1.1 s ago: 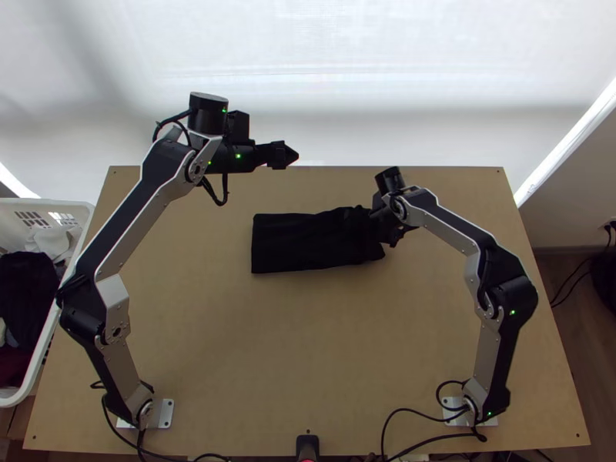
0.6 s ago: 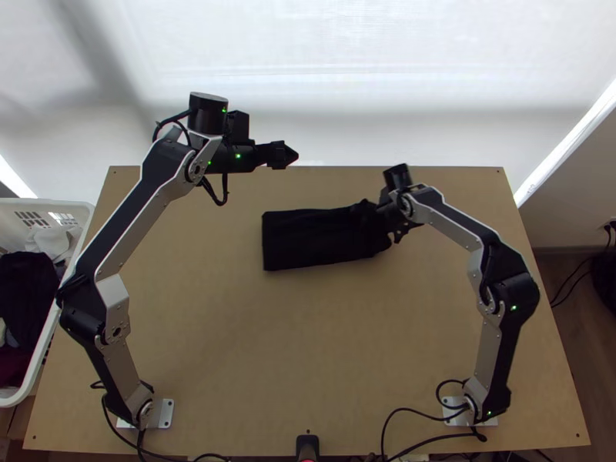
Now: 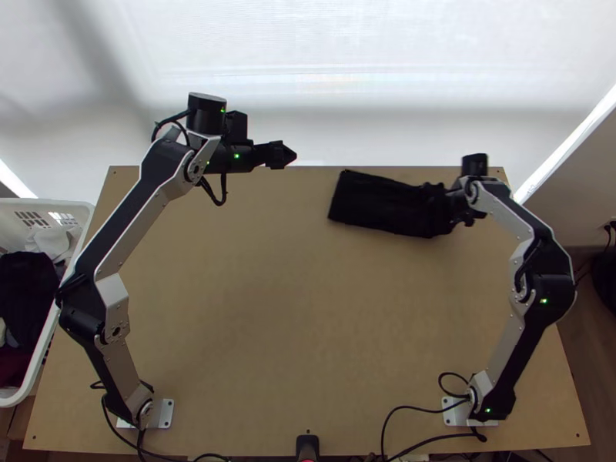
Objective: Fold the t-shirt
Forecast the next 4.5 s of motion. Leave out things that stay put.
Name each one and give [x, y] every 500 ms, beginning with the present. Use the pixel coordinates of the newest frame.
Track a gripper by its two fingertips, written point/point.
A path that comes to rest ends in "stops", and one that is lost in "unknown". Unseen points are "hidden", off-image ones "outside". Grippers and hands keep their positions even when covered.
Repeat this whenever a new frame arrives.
black t-shirt: [392, 205] [438, 203] [454, 210] stops
robot's left gripper: [285, 156]/[285, 156] [285, 156]/[285, 156] [286, 156]/[286, 156] [281, 151]/[281, 151] [238, 120]/[238, 120] [106, 135]/[106, 135] [57, 209]/[57, 209] [93, 255]/[93, 255] [100, 274]/[100, 274] [111, 278]/[111, 278]
robot's right gripper: [434, 206]/[434, 206] [483, 210]/[483, 210] [498, 223]/[498, 223] [515, 226]/[515, 226] [543, 145]/[543, 145] [521, 138]/[521, 138] [494, 195]/[494, 195] [466, 234]/[466, 234] [457, 253]/[457, 253] [461, 276]/[461, 276]

